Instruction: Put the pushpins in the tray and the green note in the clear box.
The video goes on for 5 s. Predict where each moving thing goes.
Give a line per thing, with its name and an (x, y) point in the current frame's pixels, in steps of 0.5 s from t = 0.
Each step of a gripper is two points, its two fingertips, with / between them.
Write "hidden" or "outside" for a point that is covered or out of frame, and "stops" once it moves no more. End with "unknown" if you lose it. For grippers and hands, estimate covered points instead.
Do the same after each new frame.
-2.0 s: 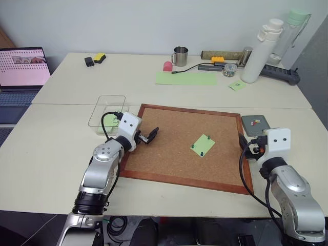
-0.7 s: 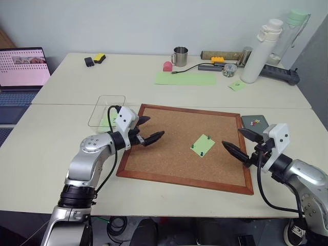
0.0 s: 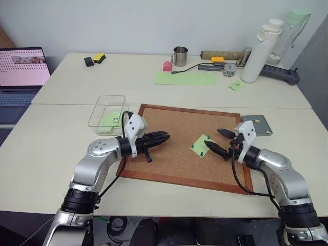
teal pushpin: (209, 137) (209, 137) (209, 137) hidden hidden hidden hidden hidden hidden (253, 128) (253, 128)
left gripper: (170, 136)/(168, 133) (170, 147)/(169, 146) stops
right gripper: (204, 141)/(217, 130) (201, 141)/(214, 131) (199, 139)/(209, 132) (204, 136)/(207, 133) (219, 125)/(221, 123) (242, 108)/(244, 106) (251, 117)/(254, 116) (241, 117)/(253, 113) (204, 148)/(212, 138) (195, 156)/(200, 147) (196, 150)/(199, 146)

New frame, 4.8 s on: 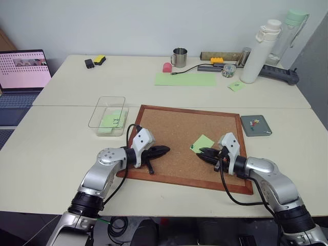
green note: (203, 146) (202, 145) (201, 145) (201, 145) (201, 145) (201, 145) (201, 142) (201, 139) (200, 139) (193, 132) (186, 126)
blue pushpin: (202, 154) hidden hidden hidden hidden (254, 129) (254, 129) (254, 129) (254, 129) hidden hidden
left gripper: (170, 149)/(169, 148) (170, 149)/(169, 148) (170, 150)/(169, 148) (169, 150)/(168, 148) (169, 150)/(167, 149) (168, 151)/(167, 149) (169, 151)/(168, 149) (169, 151)/(168, 149) (171, 145)/(169, 143) (179, 137)/(173, 133) (186, 132)/(176, 125)
right gripper: (196, 154)/(199, 149) (197, 144)/(198, 141) (227, 128)/(228, 127) (249, 122)/(252, 121) (238, 123)/(246, 119) (203, 139)/(213, 132) (187, 146)/(192, 139) (187, 138)/(189, 134) (189, 136)/(190, 133) (188, 124)/(190, 121) (186, 113)/(188, 110)

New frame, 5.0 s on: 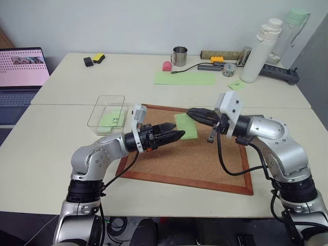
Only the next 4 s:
green note: (186, 126) (184, 128) (183, 130) (179, 125) (208, 132) (206, 136) (195, 122) (142, 116) (107, 117)
left gripper: (186, 132)/(176, 125) (187, 129)/(181, 126) (186, 127)/(184, 126) (181, 122)/(180, 121) (213, 132)/(211, 131) (210, 137)/(209, 135) (199, 122)/(198, 121) (146, 110)/(145, 107) (111, 108)/(111, 103)
right gripper: (186, 113)/(188, 110) (182, 113)/(184, 110) (180, 113)/(182, 110) (190, 109)/(191, 106) (256, 119)/(258, 117) (254, 120)/(256, 118) (245, 116)/(253, 112) (210, 116)/(219, 106) (188, 117)/(195, 105)

